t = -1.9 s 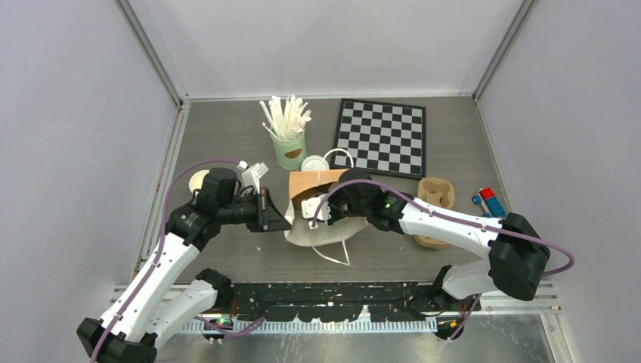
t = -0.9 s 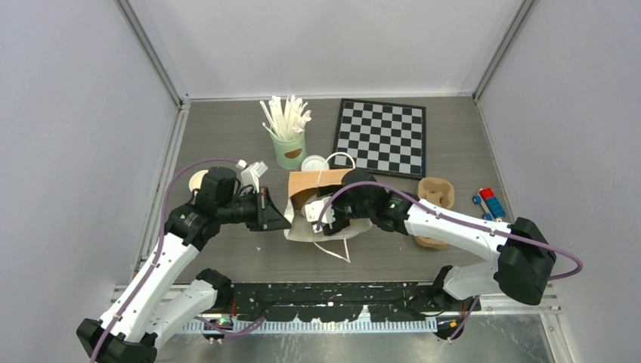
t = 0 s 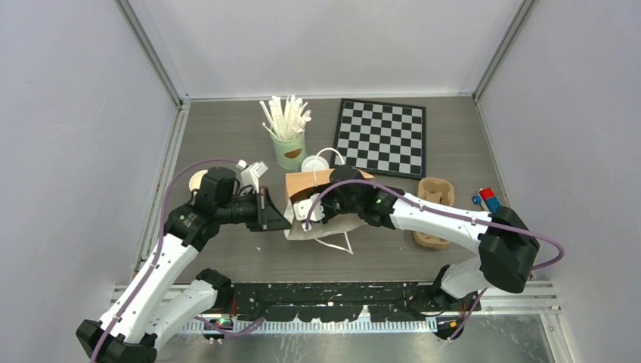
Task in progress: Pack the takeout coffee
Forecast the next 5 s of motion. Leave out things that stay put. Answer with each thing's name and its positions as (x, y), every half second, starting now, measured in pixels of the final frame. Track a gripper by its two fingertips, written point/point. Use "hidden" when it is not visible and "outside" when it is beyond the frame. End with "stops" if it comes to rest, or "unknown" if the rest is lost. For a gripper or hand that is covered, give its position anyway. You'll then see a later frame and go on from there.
brown paper bag: (327, 203) (326, 203) (325, 202) (326, 199) (327, 200) (327, 199) (323, 194) (314, 188) (305, 189) stops
coffee cup with white lid: hidden (312, 203) (313, 202) (315, 202) (310, 202) (308, 196) (325, 178) (365, 162) (381, 171) (372, 193) (371, 206)
coffee cup with white lid: hidden hidden hidden hidden (344, 197) (344, 195) (338, 189) (327, 186) (319, 189) stops
brown pulp cup carrier: hidden hidden (324, 194) (323, 193) (323, 193) (324, 193) (319, 191) (309, 192) (301, 197) stops
robot's left gripper: (290, 225)/(291, 225) (288, 221)/(288, 221) (287, 216)/(287, 216) (287, 213)/(287, 213) (289, 216)/(289, 216) (288, 216)/(288, 216) (283, 206)/(284, 206) (276, 206)/(277, 206) (266, 208)/(267, 208) stops
robot's right gripper: (314, 203)/(312, 193) (318, 204)/(316, 196) (325, 204)/(323, 195) (329, 201)/(330, 192) (316, 200)/(320, 193) (314, 197)/(319, 191) (331, 177)/(338, 173) (388, 154)/(395, 155) (392, 171)/(401, 173) (379, 195)/(386, 199) (377, 205)/(386, 211)

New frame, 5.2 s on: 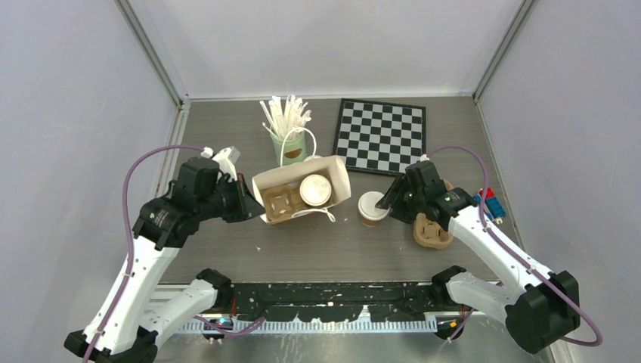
coffee cup with white lid: (373, 208) (373, 208) (373, 208) (374, 208) (375, 208) (373, 208) (373, 208) (375, 207) (377, 203) (380, 162) (346, 173)
robot's right gripper: (378, 206)/(390, 214) (378, 178)/(404, 186) (362, 200)/(390, 196) (362, 203)/(389, 195) (361, 203)/(388, 196) (362, 199)/(390, 193) (360, 205)/(387, 196) (360, 208)/(385, 198) (371, 203)/(397, 194) (381, 158)/(410, 145) (345, 178)/(367, 157)

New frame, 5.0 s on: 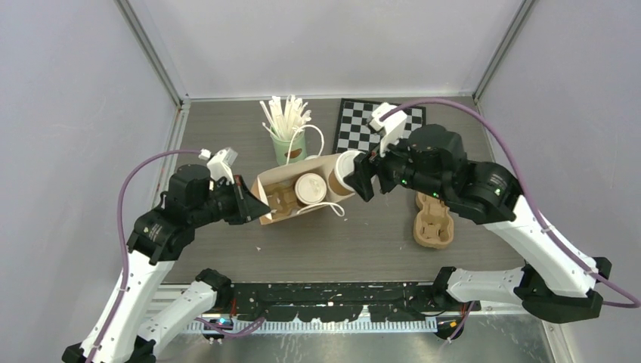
brown paper bag: (302, 189) (310, 192) (318, 195) (326, 199) (328, 209) (328, 212) stops
coffee cup with white lid: (348, 172) (339, 183) (334, 193) (329, 203) (324, 208) hidden hidden (314, 211) stops
brown pulp cup carrier: (297, 196) (306, 197) (315, 200) (325, 202) (327, 205) hidden hidden hidden hidden hidden hidden
robot's left gripper: (269, 208)/(269, 208) (281, 204)/(281, 204) (294, 199)/(294, 199) (282, 210)/(288, 209) (281, 211)/(288, 210) (287, 214)/(287, 214) (287, 216)/(288, 216) stops
robot's right gripper: (347, 177)/(369, 157) (328, 187)/(347, 163) (338, 205)/(355, 180) (328, 213)/(342, 187) (324, 222)/(336, 194) (320, 226)/(323, 197) (316, 228)/(315, 200) (317, 229)/(315, 202) (314, 227)/(312, 201) stops

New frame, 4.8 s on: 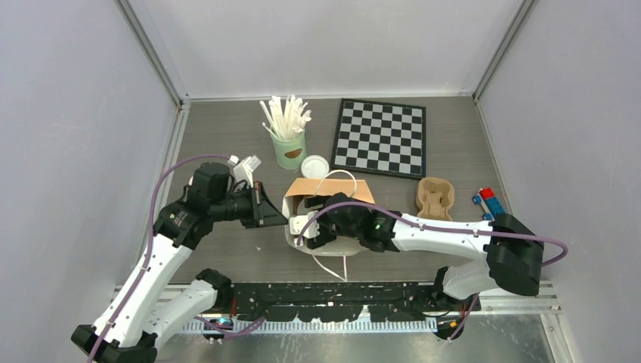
brown paper bag: (327, 216) (327, 215) (329, 214) (330, 214) (332, 213) (333, 212) (333, 212) (333, 211) (333, 209) stops
robot's right gripper: (315, 224)/(313, 199) (316, 224)/(315, 196) (320, 227)/(318, 197) (326, 228)/(324, 199) (333, 224)/(332, 204) (339, 212)/(339, 207) (343, 208)/(343, 205) (345, 199)/(345, 197) (346, 197)/(346, 195) (347, 198)/(347, 196) (341, 189)/(341, 186)

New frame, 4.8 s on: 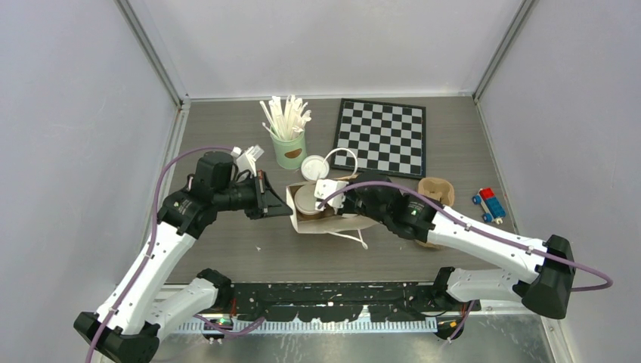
brown paper bag: (334, 205) (334, 204) (335, 201) (335, 201) (335, 201) (335, 200) (335, 199) (335, 198) (335, 195) (333, 192) (330, 188)
robot's left gripper: (292, 211)/(292, 211) (292, 210)/(292, 210) (293, 209)/(294, 209) (293, 208)/(294, 208) (294, 208)/(294, 207) (294, 207)/(294, 207) (294, 207)/(294, 207) (294, 206)/(295, 206) (295, 203)/(295, 203) (293, 199)/(294, 198) (290, 191)/(290, 191)
robot's right gripper: (343, 189)/(343, 186) (327, 199)/(327, 196) (314, 200)/(314, 198) (314, 203)/(314, 201) (315, 203)/(315, 201) (315, 201)/(315, 198) (331, 190)/(331, 188) (339, 185)/(340, 183) (340, 183)/(341, 181) (335, 168)/(336, 164) (334, 148)/(338, 142)

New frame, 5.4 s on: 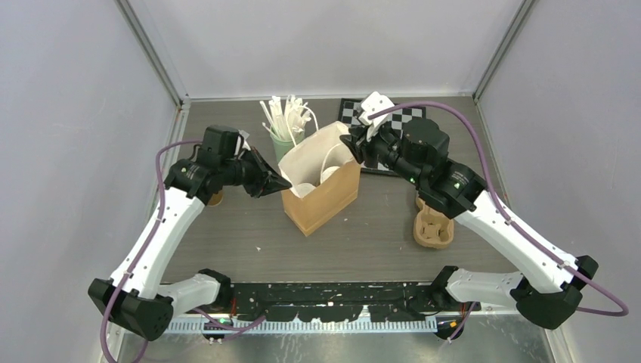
white wrapped straw: (274, 128) (274, 128) (274, 128) (274, 128) (274, 128) (274, 129) (271, 126) (263, 108) (271, 105) (305, 128) (317, 154)
robot's left gripper: (289, 185)/(290, 185) (277, 190)/(287, 180) (234, 147)/(262, 132) (249, 125)/(260, 117) (257, 122)/(266, 115) (264, 123)/(265, 123) (255, 104)/(255, 104) (229, 82)/(229, 82) (234, 82)/(234, 82) (280, 109)/(280, 109) (299, 134)/(299, 134)
robot's right gripper: (342, 136)/(349, 129) (344, 138)/(367, 122) (358, 150)/(388, 141) (385, 163)/(416, 158) (383, 166)/(414, 161) (382, 166)/(413, 161) (392, 169)/(423, 165) (415, 168)/(448, 165) (424, 175)/(457, 172) (429, 178)/(462, 174) (436, 181)/(469, 178)

